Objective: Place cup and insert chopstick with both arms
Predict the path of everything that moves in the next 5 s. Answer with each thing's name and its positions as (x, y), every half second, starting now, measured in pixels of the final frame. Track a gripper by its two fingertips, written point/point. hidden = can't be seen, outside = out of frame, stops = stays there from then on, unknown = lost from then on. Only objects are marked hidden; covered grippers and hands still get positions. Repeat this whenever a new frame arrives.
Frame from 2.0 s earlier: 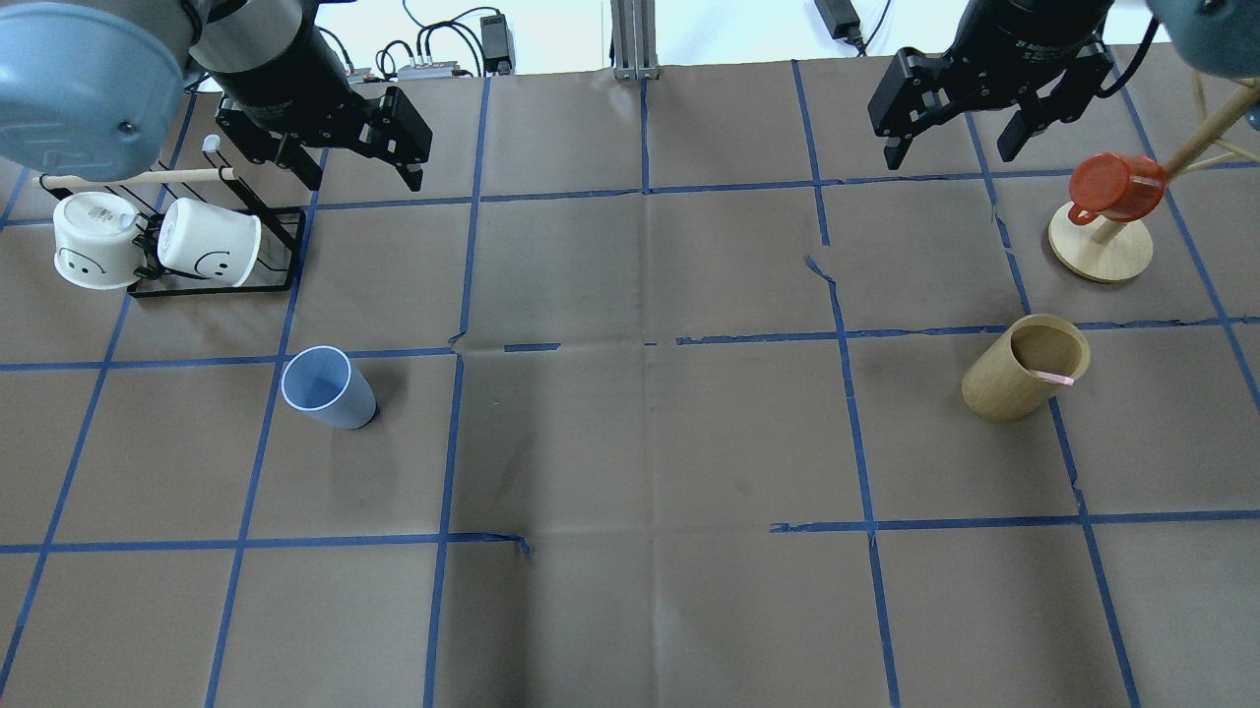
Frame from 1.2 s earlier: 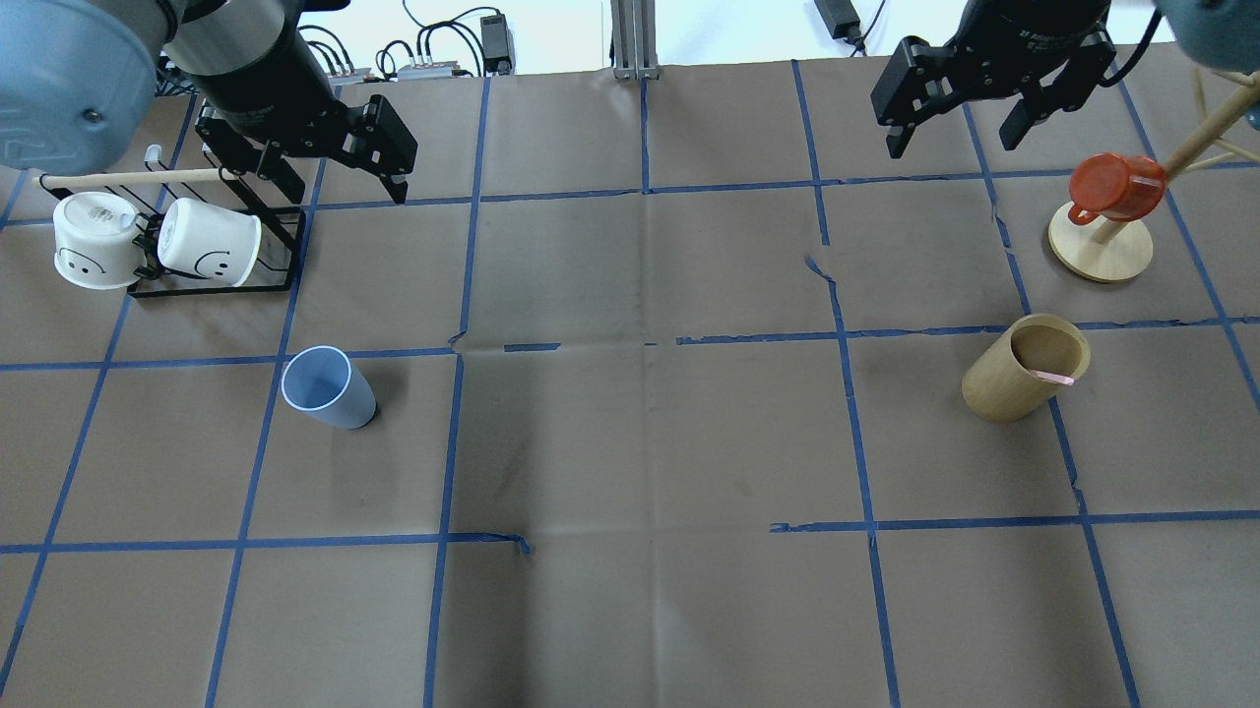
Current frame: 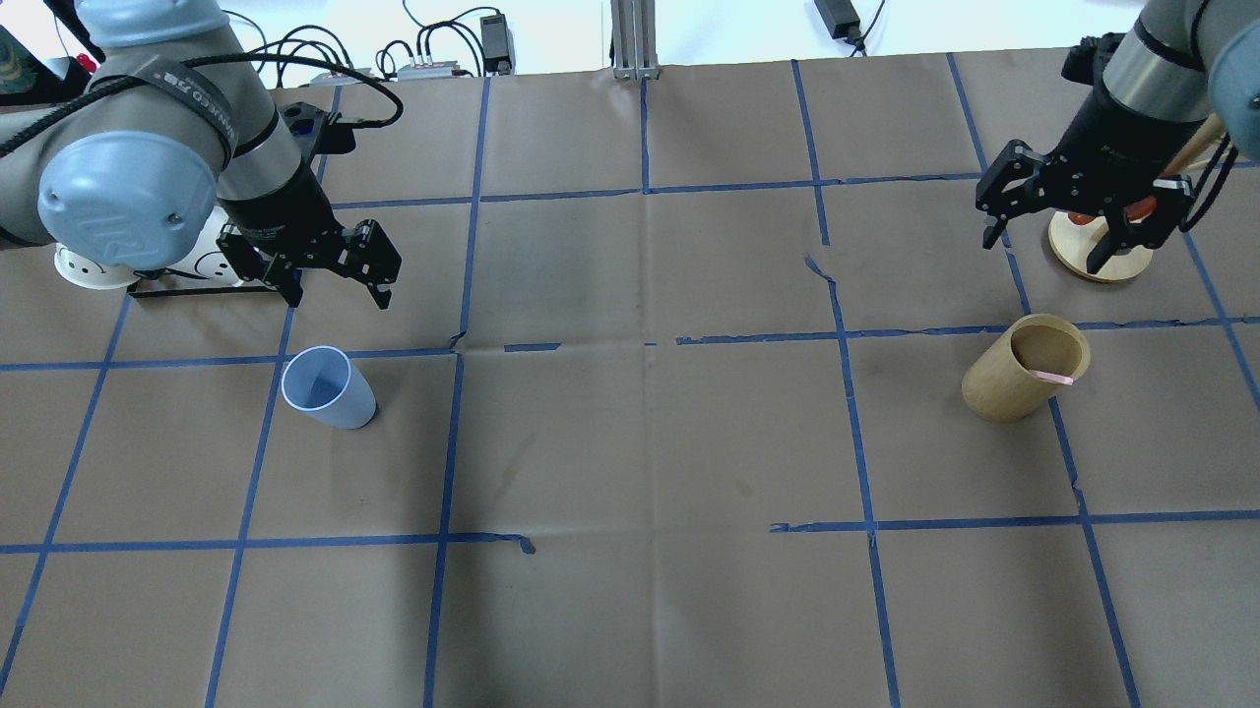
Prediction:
light blue cup: (329, 387) (329, 387) (329, 387) (329, 387) (329, 387) (329, 388) (338, 383) (382, 344) (532, 291) (629, 307) (638, 323)
pink chopstick: (1032, 374) (1032, 374) (1032, 374) (1032, 374) (1032, 374) (1031, 371) (1038, 358) (1085, 311) (1111, 229) (1088, 207) (1037, 195)
robot's left gripper: (303, 302)/(385, 303) (322, 341)/(398, 343) (268, 342)/(346, 339) (248, 358)/(323, 355) (257, 387)/(331, 383) (276, 394)/(322, 391) (294, 385)/(298, 385) (344, 348)/(347, 347) (500, 294)/(504, 293) (601, 315)/(604, 314) (607, 327)/(610, 325)
robot's right gripper: (990, 243)/(1085, 267) (1006, 285)/(1096, 315) (993, 332)/(1082, 362) (1000, 345)/(1089, 372) (1001, 378)/(1074, 400) (1020, 395)/(1046, 403) (1042, 390)/(1050, 392) (1091, 335)/(1100, 337) (1118, 256)/(1127, 260) (1098, 230)/(1107, 234) (1039, 210)/(1047, 216)

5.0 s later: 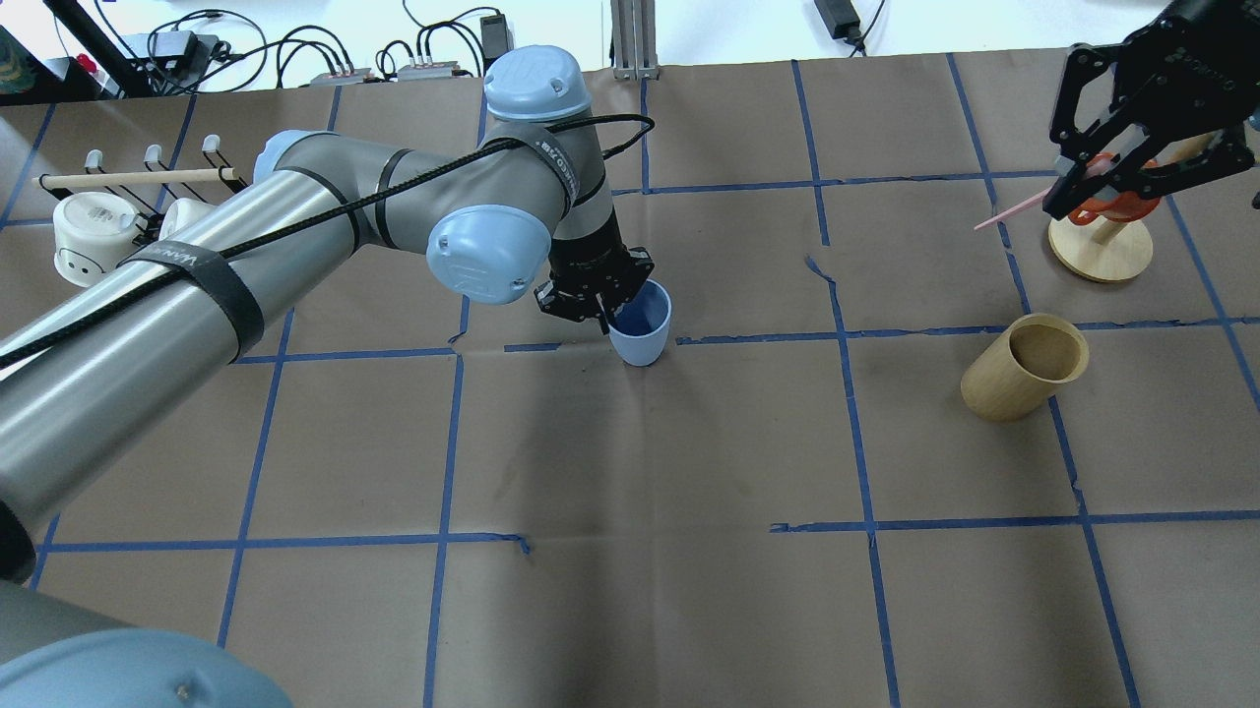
pink chopstick: (1042, 195) (986, 192) (931, 187) (850, 174) (776, 169) (704, 187) (680, 197) (669, 226) (665, 254) (671, 289) (679, 307)
robot's left gripper: (607, 326)/(610, 325) (601, 327)/(616, 321) (543, 272)/(614, 250) (446, 206)/(535, 200) (339, 208)/(435, 210) (307, 222)/(405, 225) (307, 203)/(404, 205) (312, 215)/(409, 216) stops
robot's right gripper: (1044, 212)/(1052, 217) (989, 196)/(995, 203) (923, 183)/(929, 190) (842, 159)/(847, 166) (758, 149)/(762, 157) (685, 162)/(689, 169) (657, 170)/(661, 176) (651, 199)/(654, 205) (645, 235)/(648, 241) (641, 228)/(657, 256) (644, 170)/(678, 236)

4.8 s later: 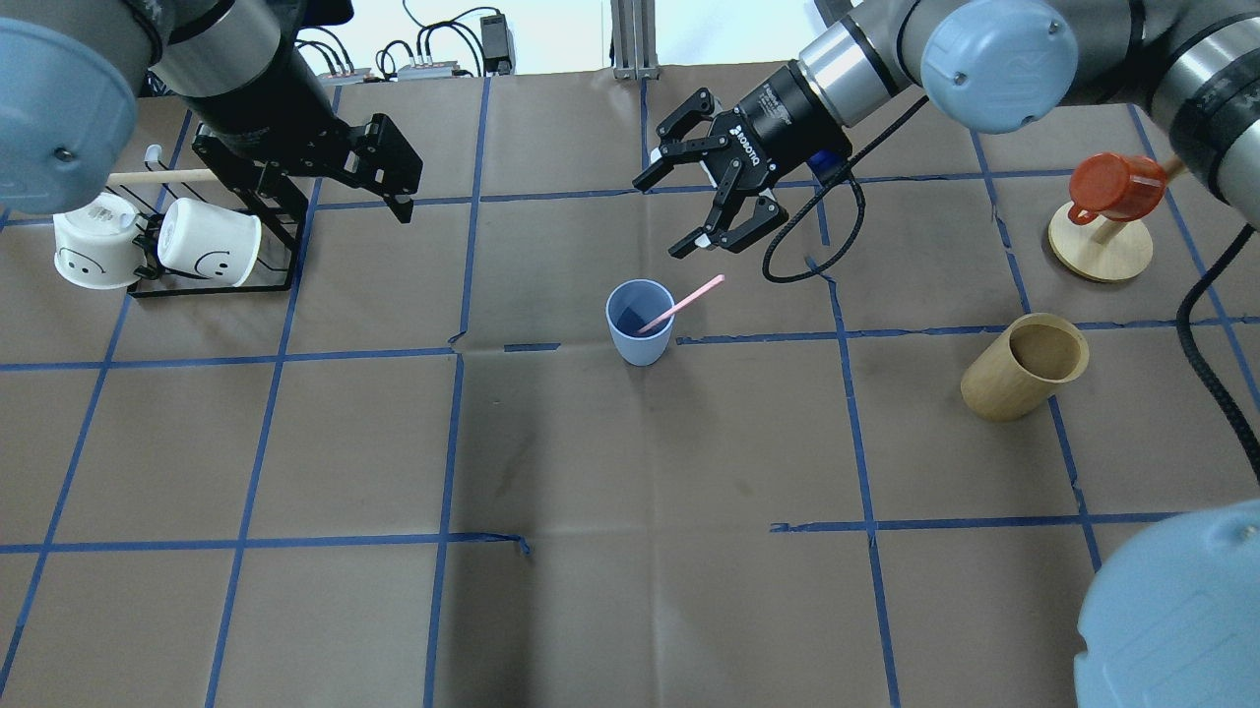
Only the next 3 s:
robot's right gripper: (640, 200)/(664, 248) (675, 141)/(721, 216) (798, 123)/(874, 182) (896, 158)/(1002, 187) (897, 198)/(1008, 215) (880, 208)/(988, 222) (864, 215)/(970, 223)

